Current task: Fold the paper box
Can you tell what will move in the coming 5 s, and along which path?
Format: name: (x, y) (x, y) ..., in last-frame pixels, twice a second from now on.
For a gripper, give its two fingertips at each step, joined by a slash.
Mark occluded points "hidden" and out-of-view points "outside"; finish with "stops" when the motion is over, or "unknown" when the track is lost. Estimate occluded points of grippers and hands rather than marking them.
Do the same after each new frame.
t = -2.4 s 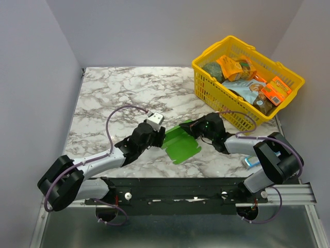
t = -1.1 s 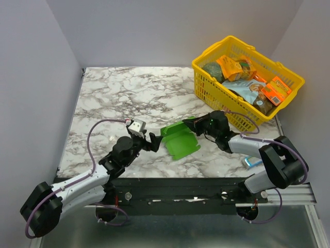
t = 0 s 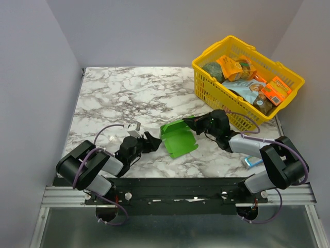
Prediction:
robot's left gripper: (152, 140)/(161, 139) (150, 142)/(155, 141) (156, 138)/(160, 137) (159, 141)/(163, 141) (159, 142)/(162, 142) (161, 140)/(165, 140) (164, 138)/(168, 139) (154, 134)/(161, 136) (157, 124)/(168, 129) (152, 131)/(162, 136) (147, 127)/(155, 129)

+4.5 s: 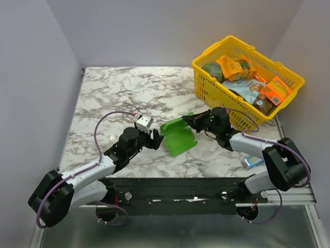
robot's left gripper: (152, 131)/(163, 136) (148, 128)/(155, 130) (151, 114)/(157, 115) (157, 108)/(163, 109) (145, 118)/(153, 121) (147, 139)/(152, 140) (155, 129)/(159, 129) (161, 132)/(164, 132) (160, 135)/(163, 135) stops

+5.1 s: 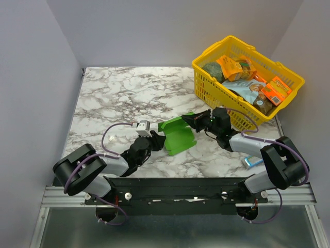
green paper box: (178, 133) (178, 132) (176, 133) (177, 134) (178, 135) (183, 138) (182, 139) (185, 141) (187, 143) (189, 144) (191, 146)
robot's left gripper: (161, 136)/(165, 136) (164, 134)/(168, 134) (151, 133)/(159, 135) (140, 123)/(149, 124) (154, 126)/(162, 128) (160, 131)/(168, 133) (156, 132)/(166, 136) (157, 134)/(166, 139) (159, 139)/(168, 144) (160, 138)/(169, 144) (165, 142)/(174, 149)
robot's right gripper: (182, 117)/(182, 117) (182, 116)/(182, 116) (181, 117)/(181, 117) (181, 118)/(181, 118) (181, 119)/(181, 119) (181, 120)/(181, 120) (182, 121)/(182, 121) (185, 125)/(185, 125) (185, 126)/(185, 126) (187, 128)/(187, 128) (189, 131)/(189, 131)

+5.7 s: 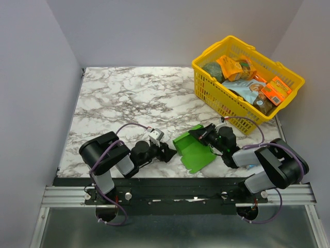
robot's left gripper: (169, 144)/(177, 150) (168, 143)/(177, 148) (167, 142)/(177, 147) (167, 142)/(177, 147) (168, 142)/(178, 147) (169, 142)/(179, 147) (172, 138)/(181, 143) (169, 136)/(180, 143) (169, 132)/(181, 139) (174, 129)/(185, 138) (182, 136)/(185, 140)

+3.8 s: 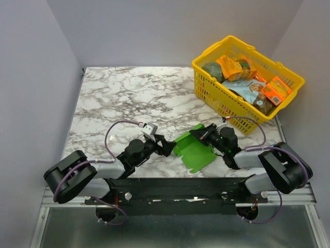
green paper box: (195, 149) (195, 151) (195, 154) (195, 157) (197, 158) (194, 160) (189, 161) (180, 156) (178, 160) (177, 165) (176, 166)
robot's left gripper: (164, 136)/(176, 142) (175, 127)/(186, 136) (180, 133)/(186, 140) (182, 138)/(184, 141) (181, 140)/(184, 147) (177, 139)/(182, 148) (177, 143)/(177, 143) (168, 137)/(168, 137) (169, 146)/(169, 146) (170, 148)/(170, 148) (171, 151)/(171, 151)
robot's right gripper: (191, 131)/(191, 131) (191, 131)/(191, 131) (190, 131)/(190, 131) (189, 130)/(192, 133) (205, 132)/(211, 135) (212, 138)/(219, 141) (209, 134)/(220, 134) (193, 130)/(200, 123) (184, 139)/(187, 131) (181, 149)/(184, 143) (179, 156)/(182, 150)

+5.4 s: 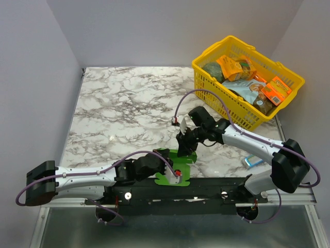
green paper box: (175, 167) (169, 175) (168, 175) (168, 176) (169, 175) (173, 172) (178, 168) (177, 168) (175, 165) (172, 150) (168, 140)
robot's left gripper: (169, 151)/(169, 151) (171, 145)/(172, 151) (159, 127)/(166, 141) (155, 135)/(165, 148) (157, 140)/(167, 151) (160, 141)/(169, 151) (169, 142)/(174, 148) (164, 141)/(171, 147) (166, 144)/(166, 144) (162, 130)/(162, 130) (158, 123)/(158, 123)
robot's right gripper: (178, 155)/(180, 151) (179, 152)/(179, 152) (179, 154)/(181, 151) (178, 160)/(181, 156) (180, 157)/(180, 157) (183, 154)/(183, 154) (191, 153)/(191, 153) (186, 151)/(186, 151) (183, 145)/(183, 145) (180, 132)/(188, 125) (182, 128)/(190, 130)

